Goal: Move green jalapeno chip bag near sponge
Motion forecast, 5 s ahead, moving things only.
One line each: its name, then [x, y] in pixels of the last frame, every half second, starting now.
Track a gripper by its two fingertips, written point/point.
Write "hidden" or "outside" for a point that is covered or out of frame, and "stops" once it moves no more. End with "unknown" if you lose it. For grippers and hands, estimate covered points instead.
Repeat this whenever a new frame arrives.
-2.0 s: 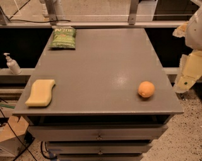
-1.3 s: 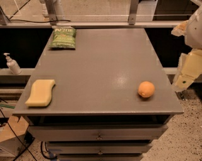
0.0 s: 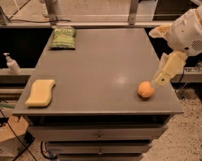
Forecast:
robot gripper: [152, 86]/[150, 34] [134, 75]/[141, 29] [112, 64]/[127, 26] [97, 56]/[116, 25] [90, 52]/[110, 24] [82, 52]/[102, 26] [75, 52]/[94, 28] [70, 54]/[88, 28] [65, 53]/[84, 28] [63, 52]/[83, 28] [61, 52]/[82, 28]

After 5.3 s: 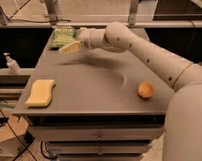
green jalapeno chip bag: [63, 38] [63, 38] [63, 38] [63, 38] [63, 38] [61, 38] [61, 36] [58, 34] [48, 30] [48, 33] [47, 38]
robot gripper: [60, 51]/[81, 29] [58, 52]/[79, 30] [56, 52]/[77, 31] [54, 52]/[75, 32] [53, 50]/[72, 33] [58, 44]/[67, 36] [61, 39]/[65, 36] [58, 34]/[62, 31] [53, 29]/[56, 25] [52, 31]/[55, 26] [51, 36]/[55, 31]

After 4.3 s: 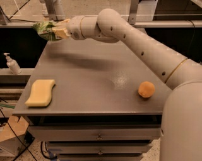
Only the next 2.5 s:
green jalapeno chip bag: [48, 31] [47, 36] [47, 49] [48, 63] [53, 69] [53, 71]
yellow sponge: [40, 93] [40, 93] [40, 93] [40, 93] [38, 95] [34, 98]
robot gripper: [52, 29]/[56, 25] [52, 34]/[55, 29] [52, 46]/[56, 41] [54, 61]/[58, 55] [59, 70]/[63, 65] [56, 83]/[69, 56]

